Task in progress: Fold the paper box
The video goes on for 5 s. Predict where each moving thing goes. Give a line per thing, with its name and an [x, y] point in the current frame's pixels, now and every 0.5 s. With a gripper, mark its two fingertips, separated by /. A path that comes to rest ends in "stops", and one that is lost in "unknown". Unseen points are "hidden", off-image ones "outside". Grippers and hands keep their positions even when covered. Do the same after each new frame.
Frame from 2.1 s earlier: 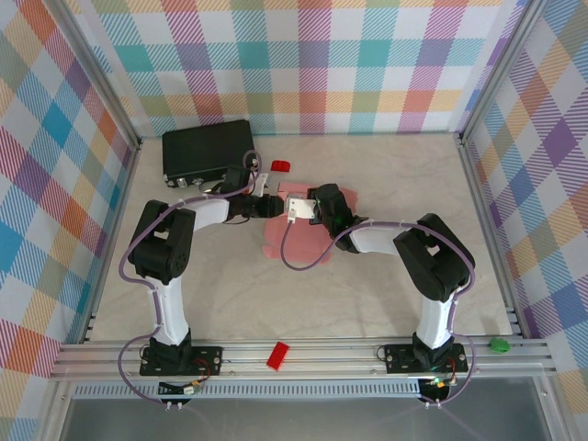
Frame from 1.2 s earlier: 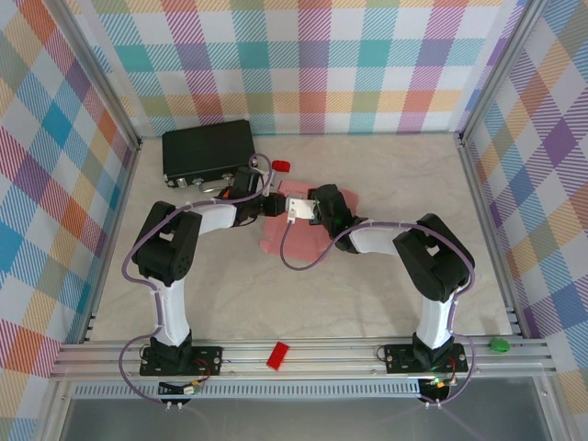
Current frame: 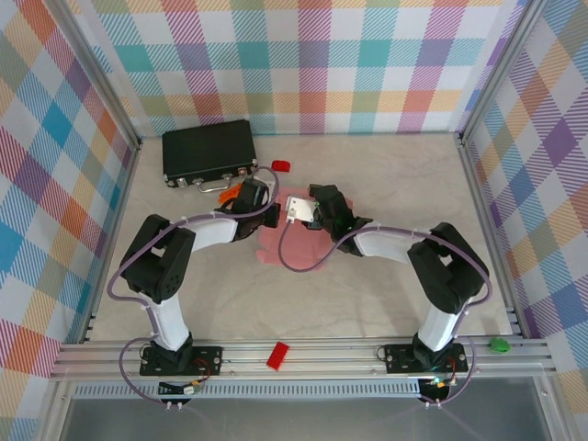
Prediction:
pink paper box: [298, 227] [292, 234] [286, 241] [283, 243] [282, 242] [281, 241] [282, 241] [286, 240] [290, 239] stops
robot's left gripper: [275, 210]/[276, 210] [263, 217]/[263, 217] [258, 225]/[259, 225] [260, 224]/[260, 224] [259, 225]/[260, 225] [259, 225]/[259, 225] [260, 224]/[261, 224] [261, 226]/[261, 226] stops
robot's right gripper: [306, 209]/[310, 191] [309, 199]/[321, 178] [349, 190]/[364, 180] [337, 212]/[348, 202] [324, 225]/[332, 214] [322, 229]/[330, 218] [308, 227]/[314, 217] [306, 222]/[313, 214] [306, 218]/[311, 214] [307, 212]/[310, 210] [307, 208]/[308, 207]

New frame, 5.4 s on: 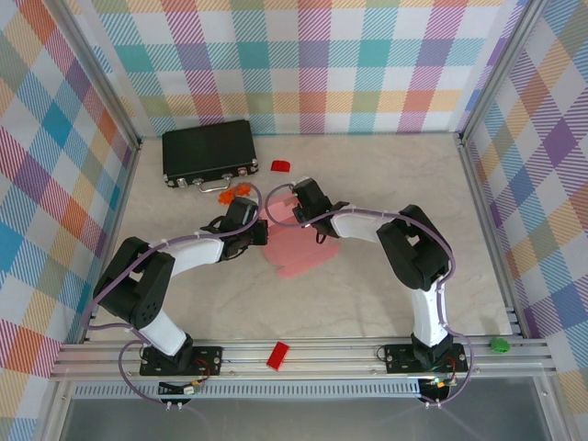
pink paper box: [294, 235] [293, 237] [292, 239] [292, 239] [291, 239] [288, 228] [284, 216] [287, 217] [290, 218] [290, 222] [295, 224]
robot's left gripper: [262, 230]/[263, 230] [263, 229]/[263, 229] [264, 229]/[264, 229] [264, 229]/[264, 229] [263, 229]/[263, 229] [254, 229]/[254, 229] [252, 231]/[252, 230] [257, 236]/[257, 236] [259, 237]/[259, 236] [263, 243]/[263, 243] [265, 255]/[270, 241]
robot's right gripper: [307, 206]/[309, 205] [307, 206]/[309, 205] [307, 216]/[315, 212] [306, 222]/[323, 211] [308, 229]/[329, 215] [325, 224]/[348, 221] [325, 237]/[341, 240] [319, 231]/[329, 236] [317, 229]/[322, 232] [318, 232]/[318, 232] [322, 230]/[323, 231]

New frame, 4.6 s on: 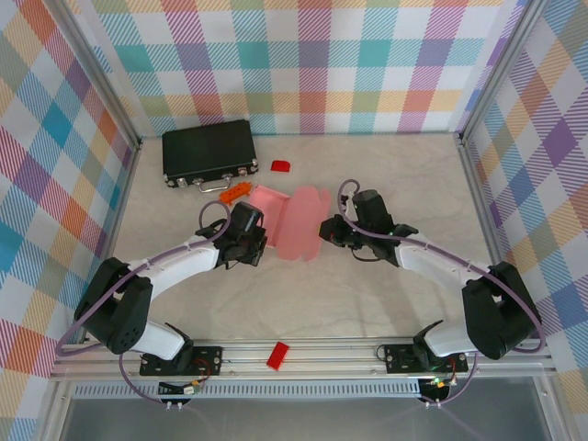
pink paper box: [290, 222] [297, 224] [301, 223] [305, 220] [303, 220] [303, 219] [310, 220] [315, 220] [320, 218] stops
robot's left gripper: [263, 244]/[263, 244] [265, 258]/[271, 240] [254, 259]/[271, 231] [240, 223]/[268, 217] [259, 222]/[281, 219] [265, 223]/[282, 219] [274, 235]/[290, 229] [287, 234]/[302, 227] [277, 235]/[296, 230] [265, 188]/[274, 186] [276, 202]/[276, 202]
robot's right gripper: [318, 232]/[319, 232] [323, 230]/[324, 230] [330, 227]/[330, 228] [335, 220]/[336, 220] [331, 217]/[332, 217] [330, 212]/[331, 212] [326, 206]/[334, 205] [327, 193]/[344, 190] [341, 189]/[361, 186] [364, 227]/[382, 228] [356, 266]/[362, 267]

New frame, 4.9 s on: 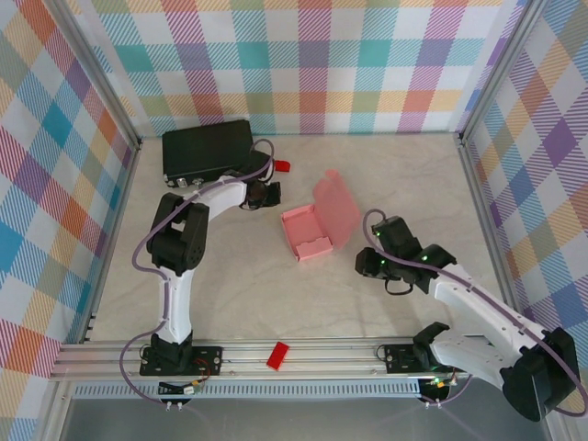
robot's left gripper: [274, 200]/[275, 200] [280, 210]/[280, 210] [279, 228]/[279, 228] [275, 250]/[276, 250] [259, 241]/[260, 241] [264, 233]/[265, 233] [270, 235]/[270, 235] [273, 236]/[273, 236] [276, 238]/[276, 238] [280, 245]/[280, 245] [283, 248]/[283, 248]
robot's right gripper: [359, 264]/[366, 265] [350, 260]/[354, 261] [348, 239]/[352, 240] [343, 229]/[350, 228] [348, 231]/[359, 231] [351, 250]/[364, 256] [344, 247]/[352, 253] [338, 241]/[345, 247] [335, 240]/[340, 244] stops

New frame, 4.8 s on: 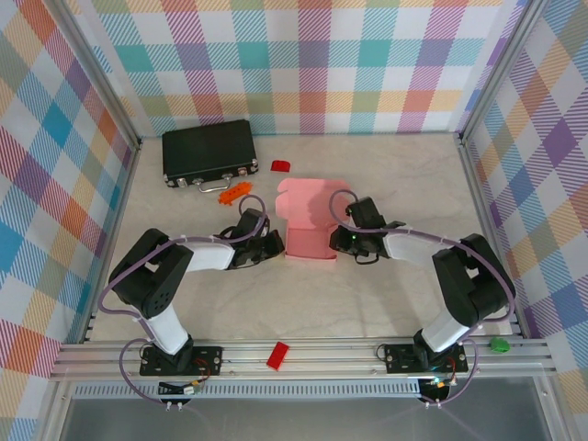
robot's right gripper: [332, 244]/[338, 245] [336, 245]/[341, 245] [339, 245]/[342, 245] [341, 243]/[343, 243] [342, 242]/[344, 242] [343, 241]/[345, 241] [345, 249]/[350, 248] [343, 246]/[351, 245] [345, 248]/[351, 247] stops

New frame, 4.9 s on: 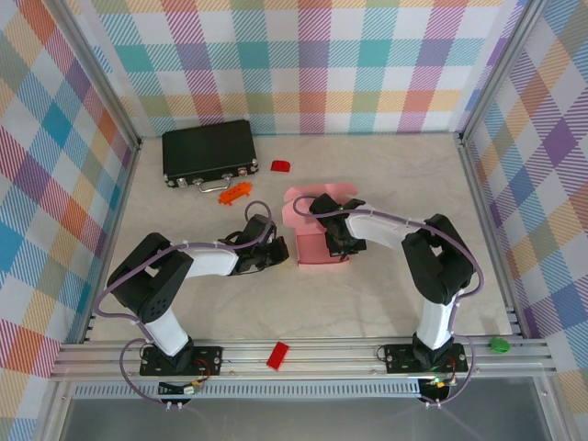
robot's left gripper: [285, 253]/[286, 253] [285, 253]/[286, 253] [285, 253]/[286, 253] [285, 253]/[286, 253] [282, 249]/[282, 249] [271, 221]/[276, 221] [260, 197]/[275, 200] [265, 198]/[283, 205] [274, 197]/[289, 203] [282, 198]/[292, 203] [286, 201]/[293, 204]
robot's right gripper: [347, 249]/[350, 249] [349, 248]/[352, 248] [348, 248]/[353, 248] [346, 249]/[354, 247] [344, 237]/[356, 236] [368, 219]/[382, 221] [364, 210]/[381, 207] [357, 203]/[370, 197] [356, 207]/[367, 200] [354, 208]/[363, 201] [350, 210]/[356, 204]

